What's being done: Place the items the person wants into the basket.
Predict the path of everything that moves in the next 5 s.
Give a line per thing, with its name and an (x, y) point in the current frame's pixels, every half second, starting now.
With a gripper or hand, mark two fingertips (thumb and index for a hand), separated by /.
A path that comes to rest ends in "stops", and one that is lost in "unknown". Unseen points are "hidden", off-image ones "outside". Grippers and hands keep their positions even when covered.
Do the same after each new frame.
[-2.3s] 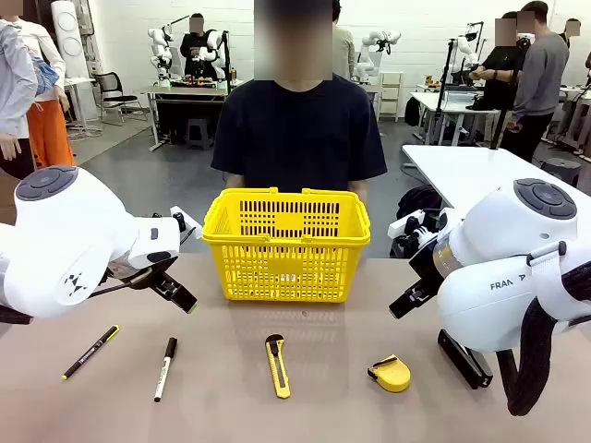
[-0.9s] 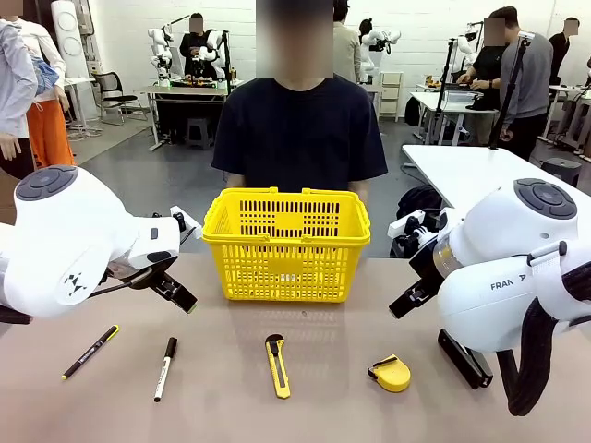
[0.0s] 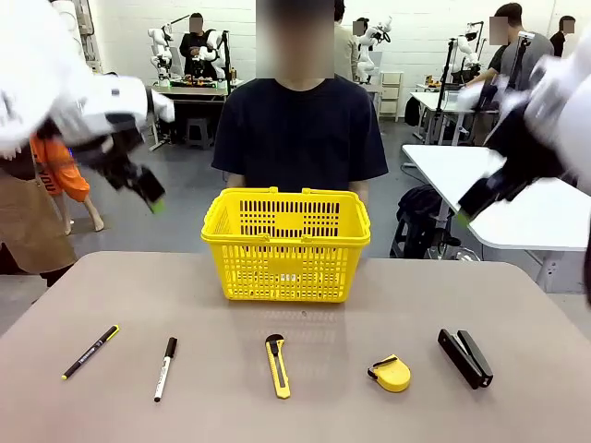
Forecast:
hand on the left: outside outside outside outside outside outside outside (188, 185)/(176, 186) (155, 169)/(142, 174) (162, 208)/(152, 228) (169, 248)/(162, 283)
robot's left gripper: (160, 216)/(126, 196) (150, 155)/(113, 129) (152, 159)/(115, 134) (112, 115)/(99, 113) outside outside stops
robot's right gripper: (496, 208)/(456, 228) (523, 139)/(473, 162) (525, 137)/(475, 160) (539, 119)/(518, 116) outside outside outside stops

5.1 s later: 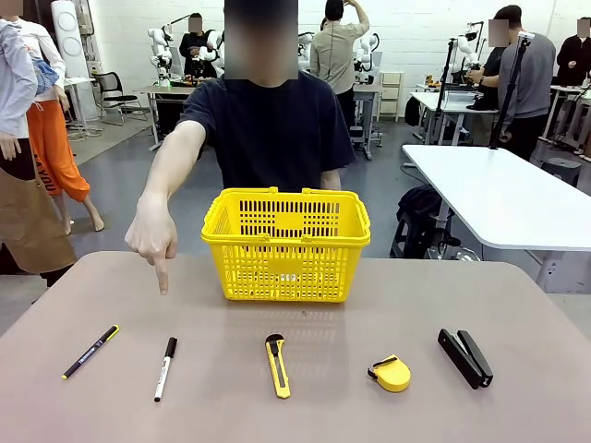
hand on the left: (171, 256)/(164, 293) (167, 255)/(161, 292) (169, 252)/(164, 288) (179, 240)/(174, 274) (178, 233)/(171, 267) (179, 233)/(171, 267) (180, 233)/(173, 267) (182, 233)/(175, 267) (184, 232)/(176, 266) (184, 232)/(176, 266) (182, 229)/(176, 261)
robot's left gripper: outside outside (56, 164)/(27, 165) (122, 222)/(82, 224) (128, 228)/(88, 230) (129, 240)/(89, 236) (166, 320)/(116, 313) (182, 342)/(133, 338) (185, 343)/(137, 339) (185, 343)/(138, 340) (184, 364)/(139, 356)

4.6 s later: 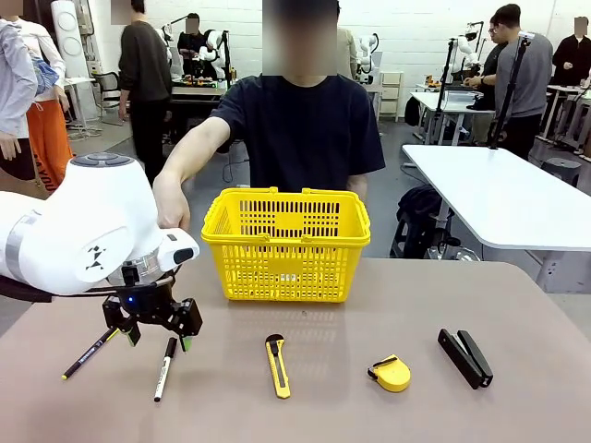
white marker with black cap: (165, 369) (165, 369) (165, 369) (165, 369) (164, 370) (154, 362) (132, 343) (110, 323) (91, 297) (92, 293) (109, 281)
hand on the left: (184, 232)/(176, 266) (182, 229)/(175, 260) (181, 228)/(175, 258) (180, 227)/(176, 257) (179, 225)/(176, 256) (179, 223)/(174, 254) (178, 221)/(174, 253) (177, 220)/(173, 251) (176, 213)/(173, 235) (187, 219)/(183, 227) (205, 246)/(196, 251)
robot's left gripper: (186, 346)/(139, 341) (183, 365)/(138, 358) (186, 362)/(142, 356) (179, 368)/(150, 364) (175, 373)/(150, 369) (166, 372)/(160, 371) (163, 372)/(158, 371) (121, 334)/(115, 333) (96, 295)/(89, 294) (96, 296)/(89, 295) (119, 270)/(114, 268)

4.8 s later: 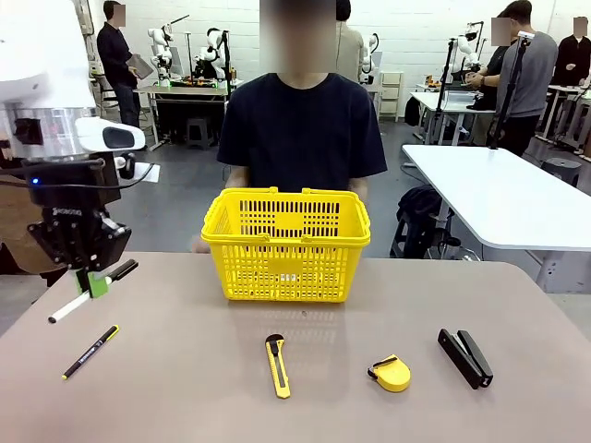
white marker with black cap: (93, 292) (132, 265) (171, 237) (210, 210) (236, 213) (261, 218) (275, 232) (276, 250) (278, 269) (279, 280) (279, 280)
robot's left gripper: (98, 294)/(91, 293) (170, 230)/(168, 227) (209, 214)/(207, 212) (207, 214)/(206, 212) (228, 218)/(228, 216) (258, 218)/(258, 216) (271, 234)/(271, 231) (271, 248)/(272, 241) (269, 248)/(272, 235) (269, 250)/(274, 231) (270, 245)/(275, 225)

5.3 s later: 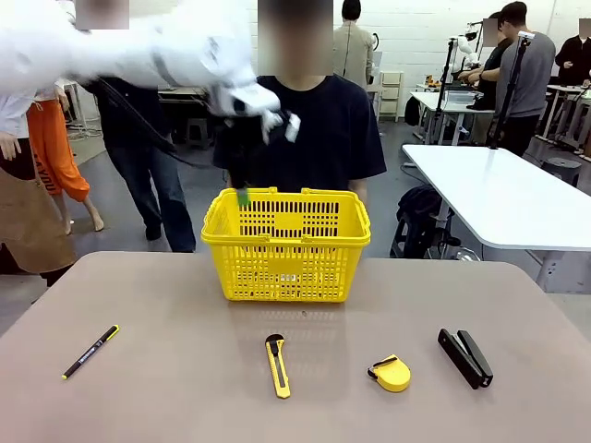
hand on the right: outside outside outside outside outside outside outside (339, 149)/(338, 151) (371, 131)/(376, 135) (378, 225)/(387, 252) (380, 243)/(390, 275)
robot's left gripper: (243, 205)/(248, 187) (134, 227)/(144, 202) (134, 260)/(139, 229) (133, 257)/(139, 226) (82, 203)/(92, 171) outside outside outside stops

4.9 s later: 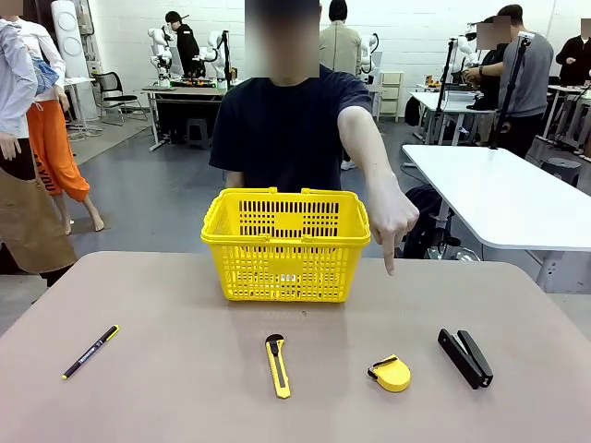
hand on the right: (380, 243)/(391, 274) (377, 244)/(386, 276) (371, 243)/(381, 276) (368, 238)/(379, 271) (368, 232)/(380, 266) (373, 224)/(386, 261) (379, 220)/(388, 259) (382, 220)/(390, 258) stops
robot's right gripper: outside outside (576, 189)/(547, 182) (521, 233)/(486, 233) (518, 233)/(484, 232) (506, 238)/(472, 239) (440, 306)/(399, 314) (426, 342)/(387, 354) (422, 354)/(386, 373) (413, 365)/(380, 387) (407, 372)/(380, 391)

